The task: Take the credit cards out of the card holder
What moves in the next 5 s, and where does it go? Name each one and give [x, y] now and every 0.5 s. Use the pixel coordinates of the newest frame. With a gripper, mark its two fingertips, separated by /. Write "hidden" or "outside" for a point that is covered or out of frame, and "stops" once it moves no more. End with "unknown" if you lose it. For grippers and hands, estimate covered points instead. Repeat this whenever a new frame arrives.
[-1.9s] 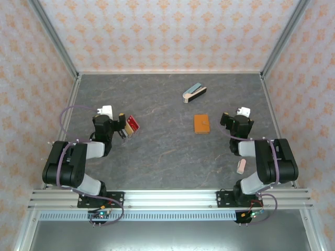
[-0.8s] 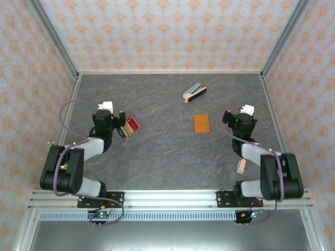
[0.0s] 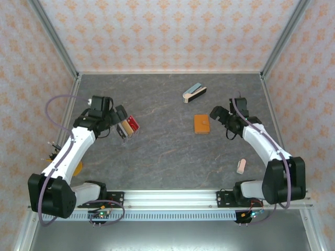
orange card holder: [202, 124] [202, 124] [202, 124] [202, 124] [186, 133] [181, 137] [180, 139] [178, 140] [180, 138] stops
clear card stand with cards: [128, 129] [128, 129] [132, 124] [138, 116] stops
robot's left gripper: [104, 121]/[121, 113] [114, 140]/[128, 129] [124, 136]/[137, 125] [137, 123]/[150, 115] [133, 128]/[146, 119] [155, 143]/[165, 137] [168, 143]/[174, 140] [172, 143]/[176, 140] [176, 140]/[176, 139] [176, 137]/[177, 137] [178, 137]/[178, 137]
robot's right gripper: [215, 114]/[230, 124] [207, 120]/[222, 129] [206, 119]/[219, 129] [198, 117]/[211, 122] [184, 127]/[194, 128] [180, 132]/[190, 133] [184, 138]/[189, 139] [184, 139]/[187, 140] [185, 138]/[190, 140] [185, 131]/[191, 133] [180, 132]/[186, 134]

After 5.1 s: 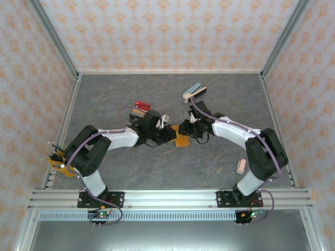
orange card holder: [181, 136] [180, 136] [179, 136] [178, 136] [178, 136] [178, 138] [178, 140] [173, 141] stops
robot's left gripper: [177, 137]/[178, 137] [177, 138]/[177, 137] [176, 138]/[176, 138] [175, 137]/[176, 136] [175, 138]/[175, 137] [172, 139]/[176, 137] [150, 132]/[166, 127] [136, 143]/[152, 138] [141, 146]/[156, 141] [152, 143]/[162, 138] [165, 136]/[171, 132]
robot's right gripper: [180, 132]/[185, 134] [181, 135]/[186, 136] [183, 135]/[183, 135] [192, 135]/[192, 135] [186, 134]/[193, 136] [187, 137]/[188, 137] [186, 129]/[186, 129] [178, 131]/[178, 131] [195, 130]/[195, 130] [196, 135]/[196, 135] [193, 137]/[194, 137]

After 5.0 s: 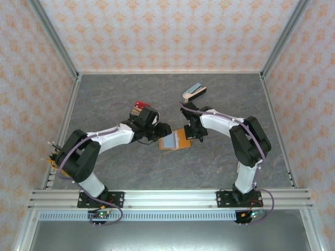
robot's left gripper: [165, 136]/[171, 133] [159, 138]/[166, 135] [159, 140]/[165, 137] [161, 139]/[168, 136] [171, 137]/[177, 134] [174, 136]/[179, 132] [177, 134]/[179, 132] [173, 136]/[177, 132] [165, 138]/[171, 135] [166, 139]/[171, 136] [168, 137]/[173, 134]
robot's right gripper: [194, 137]/[194, 137] [191, 135]/[191, 135] [190, 135]/[190, 135] [190, 135]/[190, 135] [189, 135]/[189, 135] [192, 133]/[197, 133] [182, 136]/[187, 137] [185, 139]/[188, 140] stops

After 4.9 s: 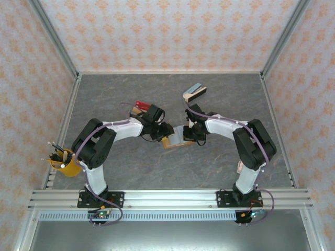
robot's left gripper: [168, 137]/[173, 134] [170, 135]/[175, 131] [176, 134]/[180, 132] [180, 131]/[184, 128] [185, 132]/[189, 129] [169, 123]/[174, 120] [161, 135]/[165, 133] [165, 132]/[168, 131] stops
robot's right gripper: [186, 139]/[187, 140] [185, 139]/[186, 139] [184, 139]/[185, 139] [186, 137]/[191, 137] [195, 133]/[200, 134] [184, 129]/[189, 130] [176, 131]/[180, 132] [177, 133]/[179, 134] [177, 134]/[179, 135] [178, 134]/[179, 134] [182, 136]/[183, 136]

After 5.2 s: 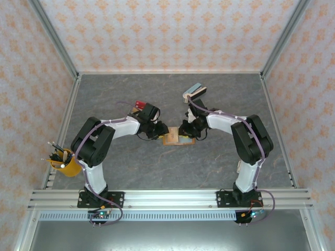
robot's left gripper: [164, 135]/[168, 133] [166, 134]/[168, 133] [167, 136]/[169, 135] [167, 136]/[169, 134] [167, 136]/[168, 135] [173, 132]/[173, 131] [172, 134]/[173, 134] [171, 135]/[173, 134] [171, 135]/[173, 134] [171, 135]/[173, 134] [168, 133]/[171, 132]

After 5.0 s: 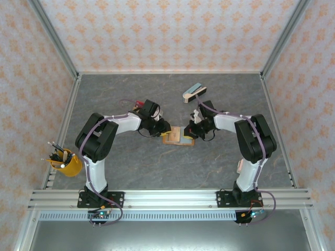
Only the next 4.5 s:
gold credit card: [174, 134] [174, 134] [176, 135] [178, 135] [180, 135] [179, 130] [176, 126] [169, 123] [154, 116] [144, 112]
robot's left gripper: [168, 133]/[170, 131] [167, 133]/[169, 132] [167, 133]/[169, 132] [167, 133]/[169, 133] [167, 133]/[169, 132] [165, 128]/[173, 124] [173, 126]/[178, 120] [174, 120]/[174, 120] [150, 114]/[150, 114] [137, 105]/[137, 105]
robot's right gripper: [183, 136]/[183, 136] [181, 136]/[184, 137] [177, 136]/[180, 137] [179, 136]/[180, 136] [185, 137]/[185, 137] [186, 133]/[186, 133] [182, 126]/[182, 126] [182, 125]/[184, 127] [186, 120]/[197, 127] [188, 124]/[201, 131]

